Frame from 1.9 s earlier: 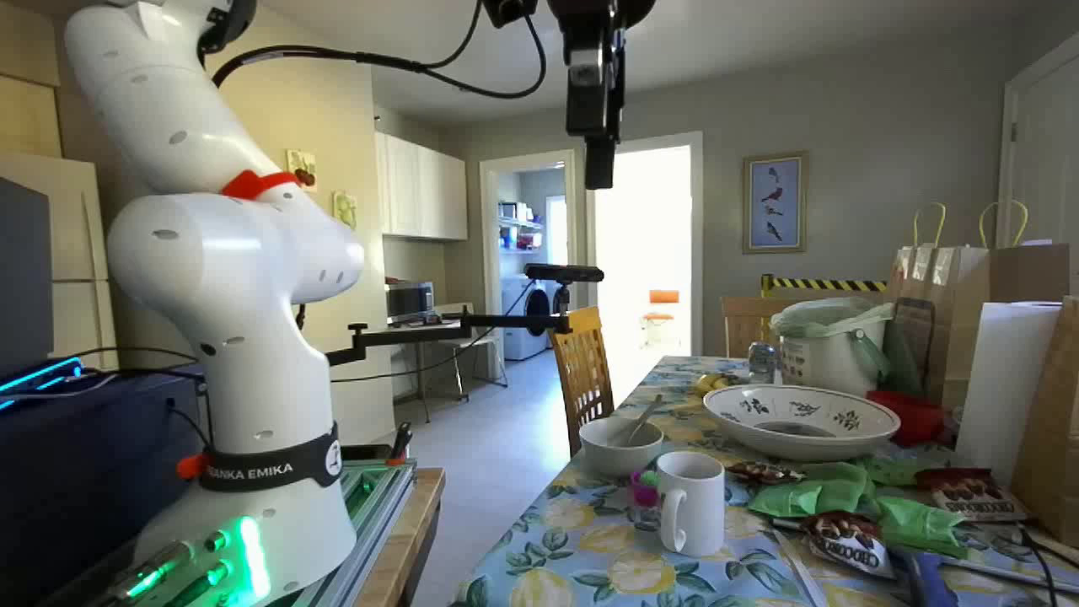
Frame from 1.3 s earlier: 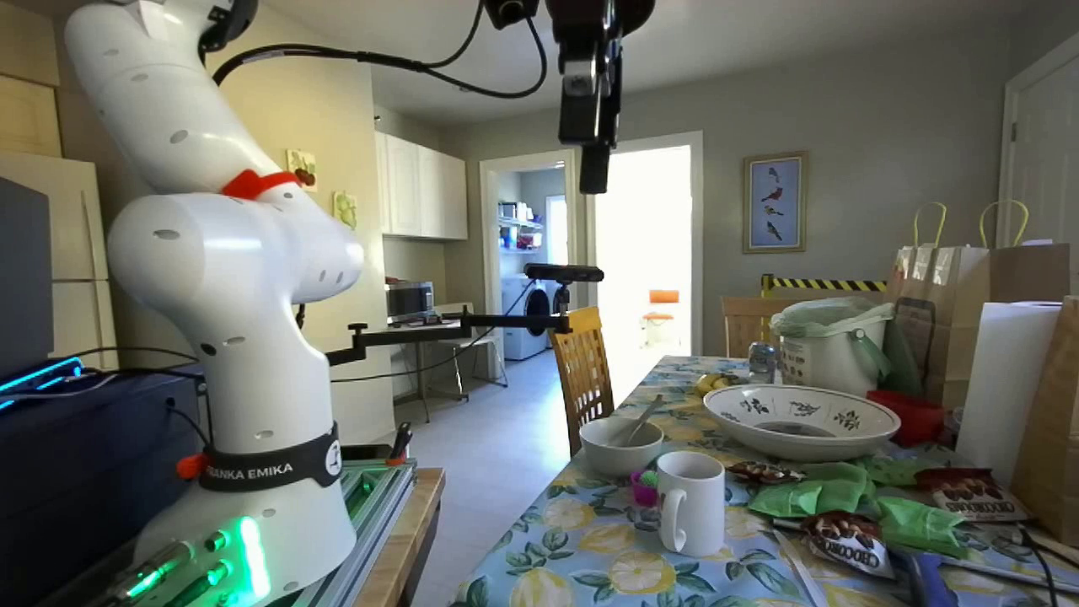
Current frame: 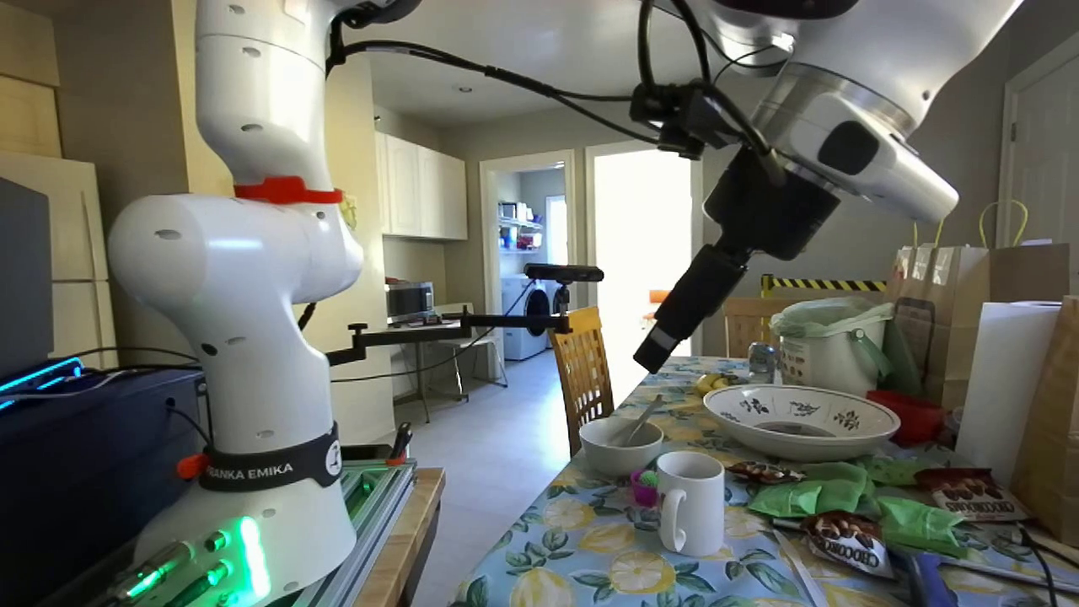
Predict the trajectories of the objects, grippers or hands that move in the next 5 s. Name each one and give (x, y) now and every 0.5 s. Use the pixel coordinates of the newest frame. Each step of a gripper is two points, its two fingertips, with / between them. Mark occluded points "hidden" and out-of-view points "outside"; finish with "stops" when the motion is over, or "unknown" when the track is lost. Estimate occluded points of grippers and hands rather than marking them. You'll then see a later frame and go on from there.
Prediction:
gripper: (646, 364)/(672, 335) (655, 375)/(681, 343) (683, 436)/(710, 392) (686, 478)/(711, 429) (701, 504)/(718, 449) (699, 508)/(717, 452) (675, 543)/(698, 485) (659, 539)/(688, 484) (658, 551)/(689, 496) stops

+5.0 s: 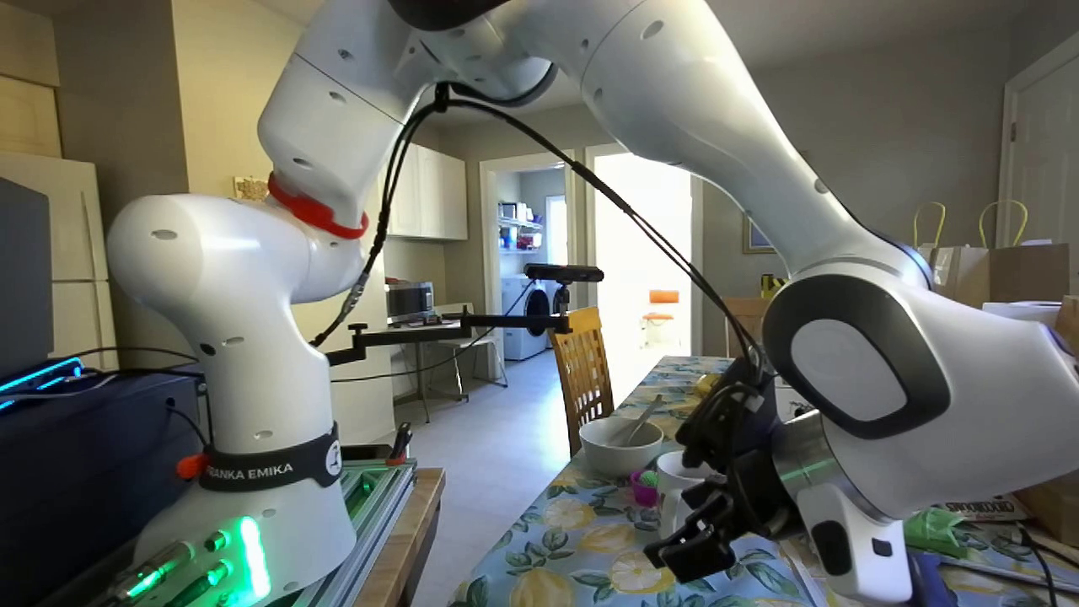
gripper: (653, 555)/(686, 502) (653, 558)/(682, 505) (642, 564)/(673, 511) (628, 548)/(660, 498) (621, 553)/(657, 504) (624, 543)/(670, 498) (617, 533)/(668, 492) (603, 529)/(658, 494) (593, 534)/(649, 502) (597, 539)/(639, 517) (608, 534)/(642, 518)

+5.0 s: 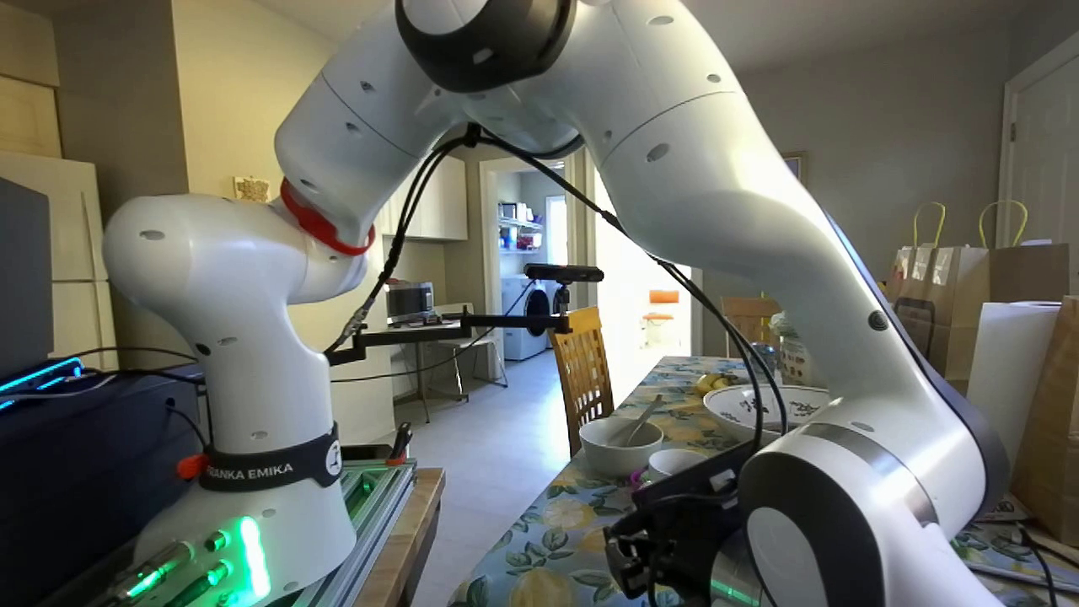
gripper: (608, 534)/(642, 518) (627, 531)/(663, 514) (630, 526)/(667, 510) (626, 523)/(661, 507) (623, 521)/(658, 506) (622, 522)/(656, 508) (629, 517)/(657, 506) (631, 514)/(658, 504) (630, 510)/(657, 501) (633, 506)/(656, 499) (640, 508)/(646, 506)

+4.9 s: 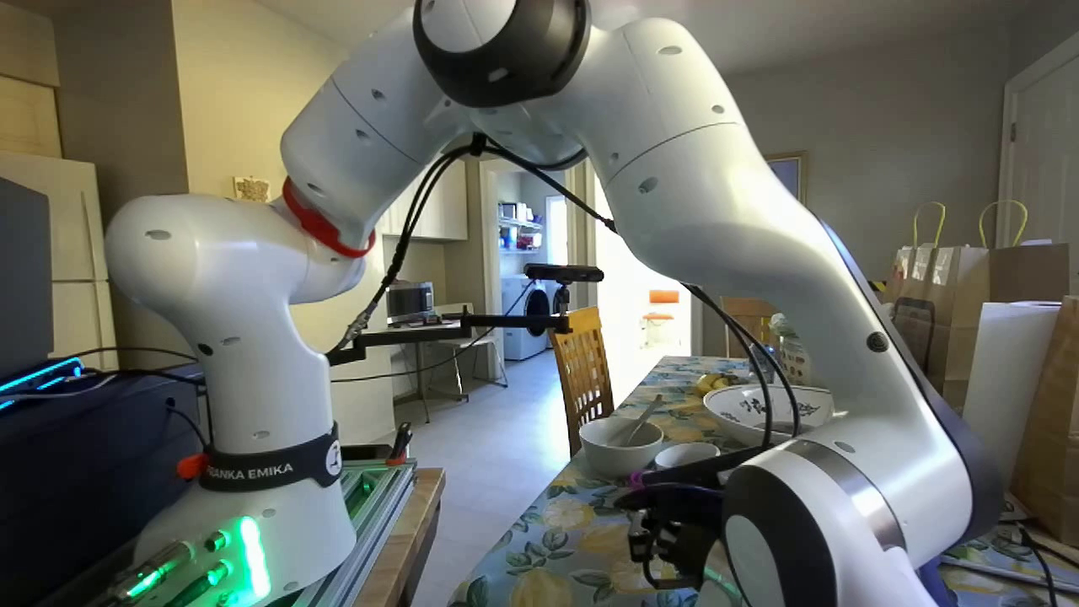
white mug: (685, 494) (685, 491) (684, 486) (679, 466) (673, 445) (666, 419) (664, 405) (659, 405) stops
gripper: (640, 506)/(647, 503) (640, 508)/(646, 506) (642, 498)/(649, 496) (644, 472)/(650, 470) (633, 456)/(639, 454) (630, 435)/(635, 433) (633, 418)/(638, 415) (631, 425)/(635, 422) stops

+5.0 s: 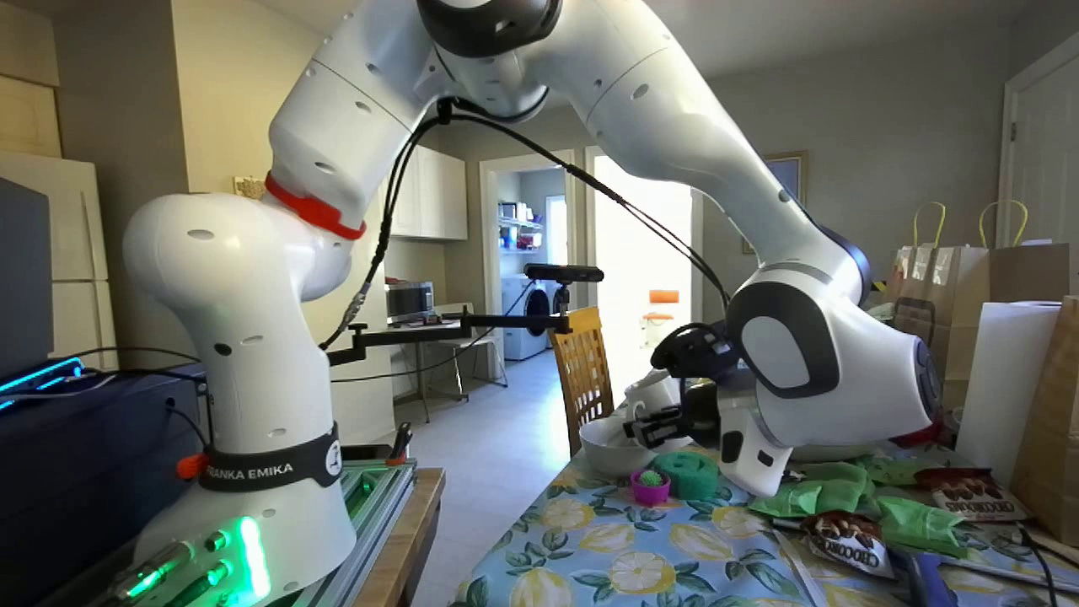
white mug: (656, 408) (658, 410) (664, 415) (674, 413) (684, 410) (685, 413) (681, 414) (681, 411) (682, 407) (683, 402) (684, 398)
gripper: (627, 429)/(632, 427) (628, 433)/(633, 430) (631, 434)/(635, 432) (640, 428)/(644, 427) (650, 412)/(654, 411) (649, 416)/(653, 415) (647, 416)/(650, 415) (649, 411)/(653, 410) (654, 415)/(658, 413) (652, 404)/(656, 403) (651, 400)/(655, 399)

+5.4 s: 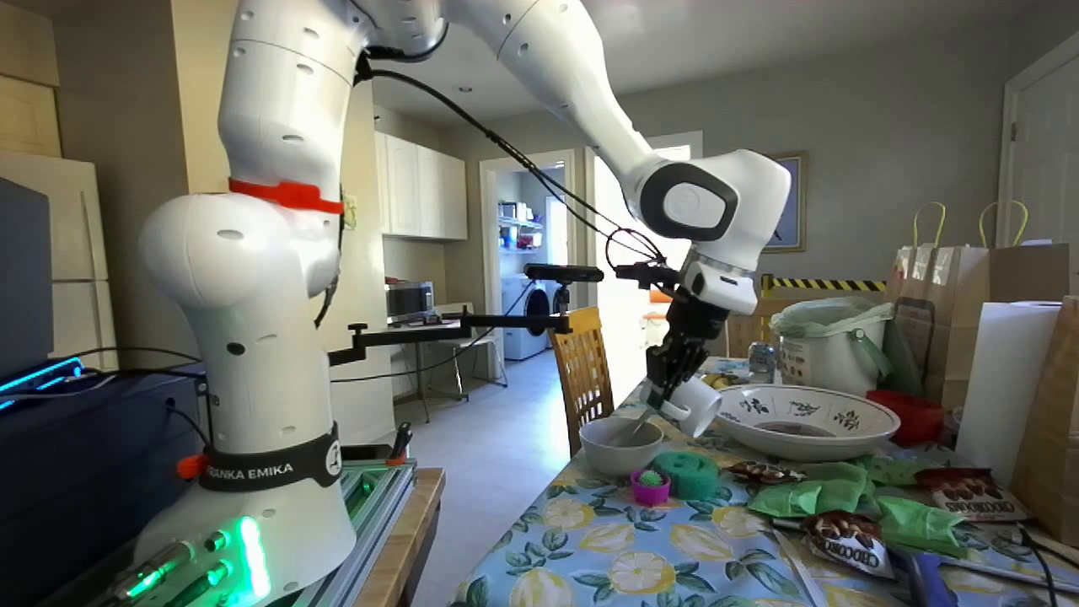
white mug: (688, 403) (682, 398) (677, 395) (668, 397) (664, 401) (663, 399) (659, 393) stops
gripper: (654, 405)/(658, 404) (654, 401)/(657, 400) (644, 397)/(648, 396) (636, 397)/(640, 396) (632, 402)/(636, 402) (633, 399)/(637, 399) (626, 388)/(630, 388) stops

